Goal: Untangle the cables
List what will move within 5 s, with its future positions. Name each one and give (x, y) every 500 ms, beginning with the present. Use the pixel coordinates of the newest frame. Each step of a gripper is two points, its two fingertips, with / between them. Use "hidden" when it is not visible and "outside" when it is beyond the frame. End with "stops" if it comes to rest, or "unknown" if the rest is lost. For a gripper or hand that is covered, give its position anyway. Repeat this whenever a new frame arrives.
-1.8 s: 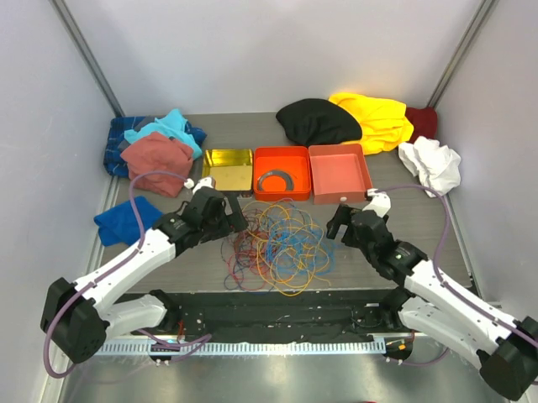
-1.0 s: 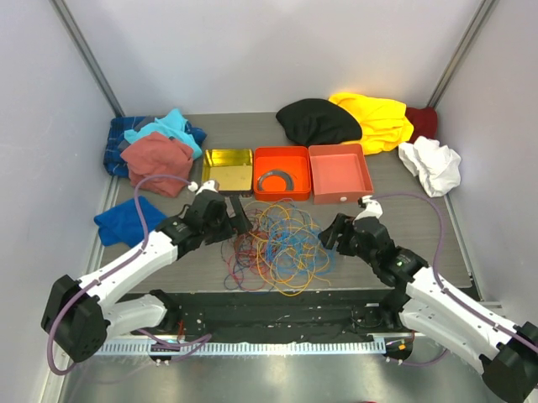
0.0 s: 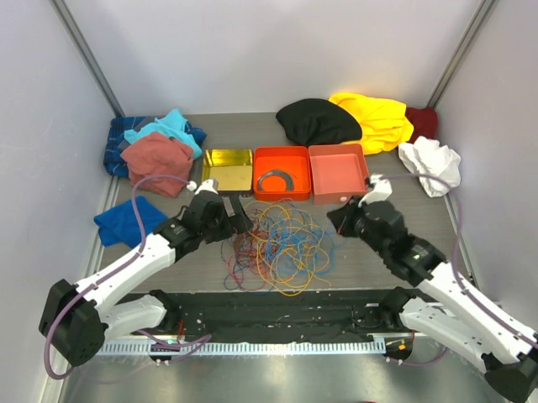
thin blue cable: (298, 236) (309, 222) (309, 213) (308, 210) (307, 210) (291, 205) (288, 179) (291, 160) (293, 136) (302, 137) (316, 129)
robot's left gripper: (226, 232)/(251, 223) (226, 213)/(252, 206) (270, 199)/(294, 207) (292, 223)/(312, 243) (308, 220)/(313, 224) (288, 166)/(289, 166) (279, 114)/(280, 114) (287, 102)/(287, 102) (283, 62)/(284, 62) (302, 77)/(302, 78) (320, 77)/(321, 77)
robot's right gripper: (331, 214)/(331, 214) (356, 157)/(356, 157) (358, 140)/(358, 140) (344, 148)/(344, 148) (336, 151)/(336, 151) (336, 172)/(353, 171) (328, 186)/(344, 186) (314, 189)/(330, 188) (314, 201)/(331, 199) (288, 221)/(305, 215) (273, 224)/(290, 214)

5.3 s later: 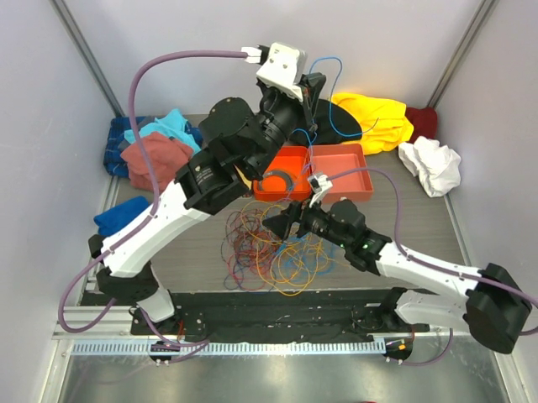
thin blue cable: (324, 124) (324, 132) (298, 122) (255, 79) (245, 106) (235, 137) (227, 163) (229, 172) (231, 178) stops
robot's left gripper: (324, 75)/(325, 76) (312, 85)/(313, 85) (257, 72)/(258, 72) (206, 0)/(207, 0) (236, 42)/(237, 42) (209, 97)/(209, 97) (219, 127)/(220, 127) (220, 152)/(221, 152) (224, 164)/(233, 162) (205, 151)/(232, 144) (281, 216)/(304, 222)
robot's right gripper: (264, 221)/(282, 212) (278, 203)/(278, 203) (335, 200)/(335, 200) (348, 220)/(348, 220) (338, 225)/(338, 225) (337, 222)/(337, 222) (334, 222)/(334, 222) (332, 223)/(332, 223) (331, 224)/(331, 224) (330, 224)/(330, 224) (328, 219)/(328, 219)

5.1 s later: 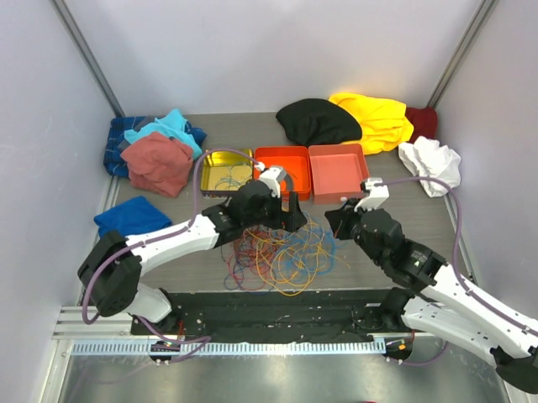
thin blue cable: (302, 250) (302, 245) (301, 244) (296, 231) (276, 172) (260, 152) (242, 136) (242, 138) (243, 143) (254, 180) (275, 215)
robot's left gripper: (283, 214)/(306, 220) (286, 206)/(302, 219) (305, 210)/(321, 227) (309, 189)/(309, 189) (237, 58)/(237, 58) (234, 51)/(235, 51) (202, 26)/(203, 26) (204, 29)/(205, 29) (216, 40)/(216, 40) (247, 116)/(248, 116) (266, 170)/(268, 171)
robot's right gripper: (328, 213)/(329, 213) (315, 183)/(315, 183) (309, 187)/(309, 187) (317, 177)/(335, 175) (330, 197)/(349, 196) (322, 212)/(340, 212) (296, 226)/(314, 223) (269, 225)/(284, 221) (265, 225)/(266, 225) (282, 190)/(282, 190) (289, 184)/(289, 184)

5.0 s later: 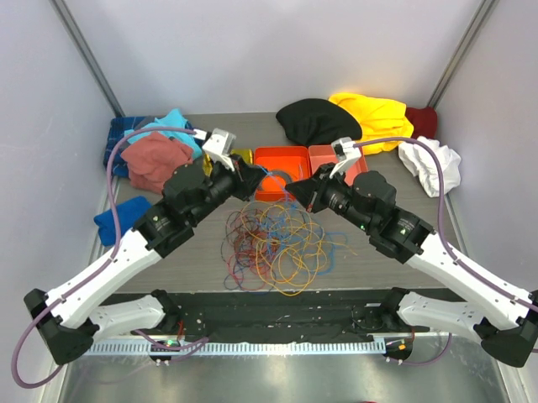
thin blue cable: (274, 215) (279, 220) (283, 223) (286, 225) (290, 226) (297, 229) (308, 225) (313, 223) (313, 223) (309, 220) (298, 212)
robot's left gripper: (264, 168)/(267, 169) (279, 180)/(284, 184) (278, 190)/(286, 198) (277, 187)/(288, 199) (286, 191)/(286, 192) (275, 195)/(294, 209) (298, 240)/(316, 259) (330, 251)/(348, 276) (345, 250)/(356, 280) (342, 259)/(342, 259) (287, 212)/(287, 212)
robot's right gripper: (289, 185)/(289, 185) (288, 182)/(288, 182) (287, 180)/(288, 180) (284, 182)/(284, 182) (282, 183)/(282, 183) (296, 186)/(296, 186) (300, 167)/(300, 167) (309, 165)/(309, 165) (309, 166)/(309, 166) (308, 167)/(308, 167) (314, 178)/(314, 178)

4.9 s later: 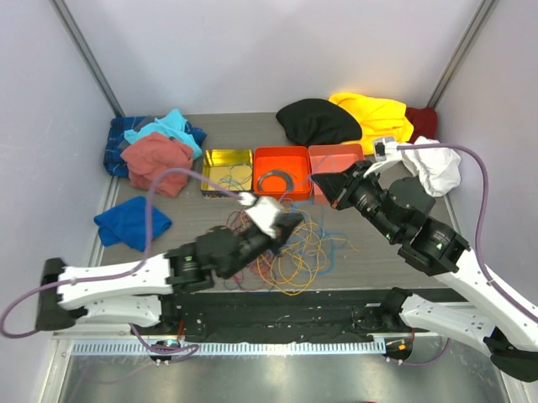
thin blue cable: (301, 212) (286, 213) (276, 208) (271, 198) (255, 175) (209, 125) (224, 127) (212, 125) (212, 115) stops
robot's left gripper: (302, 216)/(303, 216) (275, 212)/(276, 212) (258, 182)/(258, 182) (271, 173)/(271, 173) (247, 134)/(247, 133) (202, 55)/(203, 55) (205, 49)/(206, 49) (203, 34)/(203, 34) (194, 15)/(195, 15) (201, 24)/(202, 24) (204, 23)/(205, 23)
robot's right gripper: (316, 175)/(316, 175) (297, 187)/(297, 187) (287, 194)/(287, 194) (282, 201)/(282, 201) (276, 201)/(276, 201) (271, 207)/(282, 202) (275, 217)/(287, 211) (282, 219)/(294, 214) (283, 219)/(294, 214) stops

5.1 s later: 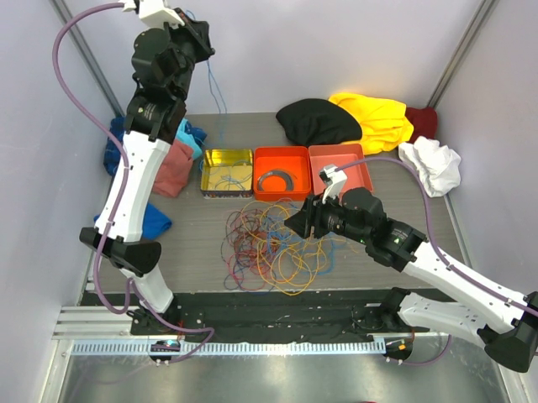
thin blue cable: (214, 116) (215, 114) (223, 116) (230, 146) (227, 162) (226, 176) (226, 181) (226, 180) (224, 173) (225, 174) (227, 178)
robot's left gripper: (205, 22)/(205, 22) (205, 12)/(205, 12) (211, 19)/(211, 19) (228, 87)/(228, 87) (221, 108)/(221, 108) (219, 155)/(219, 155) (219, 173)/(219, 173) (220, 168)/(221, 168) (222, 130)/(223, 130) (221, 132)/(221, 132) (224, 144)/(224, 144)
robot's right gripper: (286, 222)/(297, 217) (286, 222)/(297, 217) (286, 223)/(297, 218) (287, 225)/(297, 220) (288, 227)/(298, 222) (289, 229)/(299, 224) stops

